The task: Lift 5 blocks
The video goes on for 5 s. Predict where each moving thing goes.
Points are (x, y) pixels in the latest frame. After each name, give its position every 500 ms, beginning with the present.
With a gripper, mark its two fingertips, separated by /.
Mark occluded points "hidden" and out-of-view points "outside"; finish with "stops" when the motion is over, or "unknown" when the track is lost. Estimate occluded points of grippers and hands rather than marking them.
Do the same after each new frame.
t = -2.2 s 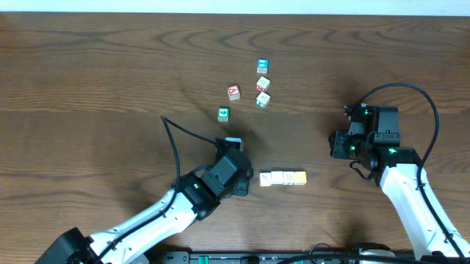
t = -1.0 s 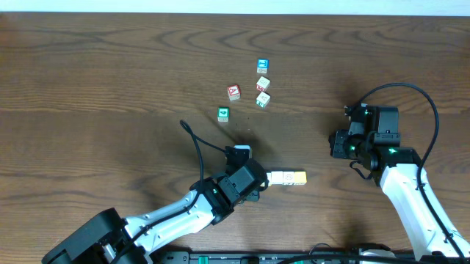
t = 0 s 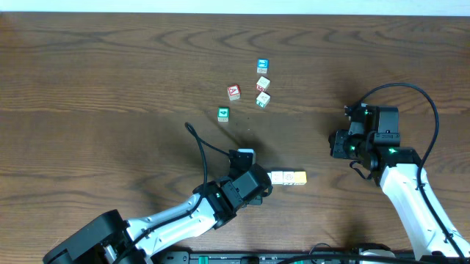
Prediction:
robot's left gripper: (251, 183)/(260, 183) (248, 182)/(262, 183) (249, 181)/(262, 181) (251, 179)/(263, 180) (252, 179)/(263, 179) (254, 176)/(264, 176) (240, 163)/(241, 163) (194, 152)/(195, 152) (185, 155)/(187, 155) stops
robot's right gripper: (331, 138)/(337, 139) (331, 138)/(337, 139) (331, 138)/(337, 139) (331, 138)/(337, 139) (331, 138)/(337, 139) (331, 138)/(337, 139) (334, 140)/(334, 140) (317, 140)/(317, 140) (281, 150)/(281, 150) (278, 157)/(278, 157) (275, 162)/(275, 162)

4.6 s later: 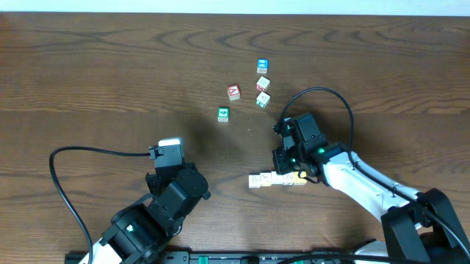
robot's right gripper: (276, 158)/(276, 158) (275, 162)/(275, 162) (277, 165)/(277, 165) (277, 166)/(277, 166) (277, 167)/(277, 167) (277, 168)/(277, 168) (276, 165)/(276, 165) (272, 162)/(272, 162) (268, 165)/(268, 165) (263, 169)/(263, 169) (263, 170)/(263, 170)

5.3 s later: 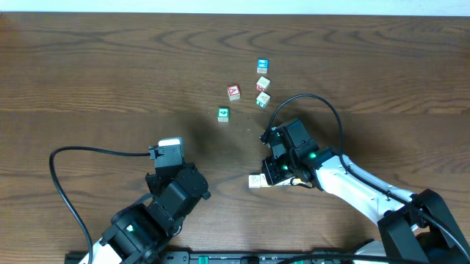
robot's right gripper: (263, 170)/(263, 170) (268, 166)/(268, 166) (271, 168)/(271, 168) (271, 168)/(271, 168) (278, 164)/(278, 164) (279, 167)/(279, 167) (279, 166)/(279, 166) (279, 167)/(279, 167) (289, 162)/(289, 162) (295, 164)/(295, 164) (301, 162)/(301, 162)

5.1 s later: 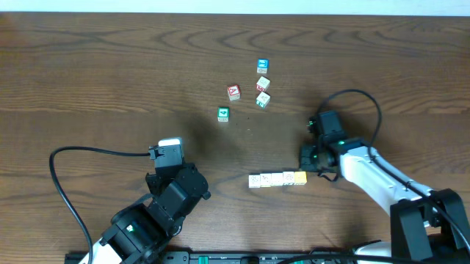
robot's left gripper: (184, 155)/(186, 155) (178, 153)/(180, 152) (145, 161)/(147, 161) (142, 169)/(143, 169) (148, 143)/(149, 143) (181, 150)/(182, 150) (203, 162)/(204, 163) (202, 161)/(203, 161) (211, 166)/(211, 165) (217, 170)/(218, 170) (220, 171)/(221, 171)
robot's right gripper: (308, 161)/(308, 161) (320, 169)/(320, 169) (328, 157)/(328, 157) (343, 161)/(343, 161) (341, 161)/(341, 161) (333, 164)/(333, 164) (323, 175)/(323, 175) (316, 181)/(316, 181) (315, 179)/(315, 179) (310, 179)/(310, 179) (301, 180)/(301, 180)

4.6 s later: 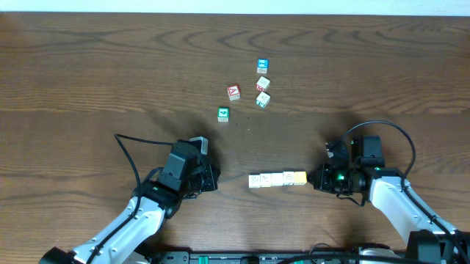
white picture block: (254, 181) (248, 180) (244, 180) stops
white block with yellow markings: (266, 180) (260, 180) (256, 180) stops
white wooden block: (277, 179) (271, 180) (267, 180) stops
white block with green markings: (289, 178) (283, 179) (278, 180) (278, 180) (278, 180) (278, 180) stops
yellow-topped block: (300, 178) (295, 179) (290, 181) (290, 181) (290, 181) (289, 180) stops
robot's left gripper: (219, 171)/(219, 171) (220, 171)/(221, 171) (229, 178)/(230, 178) (232, 178)/(233, 178) (237, 176)/(238, 176) stops
robot's right gripper: (309, 179)/(309, 179) (301, 180)/(301, 180) (297, 182)/(297, 182) (297, 182)/(297, 182) (297, 183)/(297, 183) (295, 182)/(295, 182) (294, 180)/(294, 180) stops

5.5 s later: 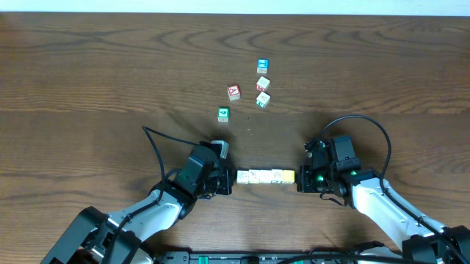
white picture block: (242, 177) (242, 177) (242, 177) (243, 176) (244, 174) (244, 172) (245, 169) (245, 167) stops
white block with yellow markings: (254, 177) (254, 177) (254, 177) (255, 175) (256, 174) (256, 172) (257, 170) (257, 168) stops
white wooden block: (266, 177) (266, 177) (266, 177) (266, 176) (267, 175) (267, 173) (268, 171) (269, 169) (268, 168) stops
white block with green markings: (277, 177) (277, 177) (277, 177) (278, 176) (278, 175) (279, 173) (279, 172) (280, 171) (280, 169) (279, 166) (279, 164)
yellow-topped block: (289, 177) (289, 177) (289, 177) (289, 176) (290, 175) (291, 174) (291, 173) (292, 172) (291, 170) (291, 167) (291, 165)
robot's left gripper: (237, 175)/(238, 175) (237, 175)/(238, 175) (237, 175)/(238, 175) (238, 175)/(238, 175) (239, 172)/(239, 172) (239, 171)/(240, 172) (239, 168)/(240, 168) (240, 165)/(241, 165) stops
robot's right gripper: (293, 179)/(293, 179) (293, 178)/(293, 178) (293, 178)/(293, 178) (293, 178)/(293, 178) (294, 178)/(294, 178) (294, 177)/(294, 177) (295, 175)/(295, 175) (296, 175)/(296, 175) (296, 172)/(296, 172) (296, 171)/(296, 171) (296, 166)/(296, 166)

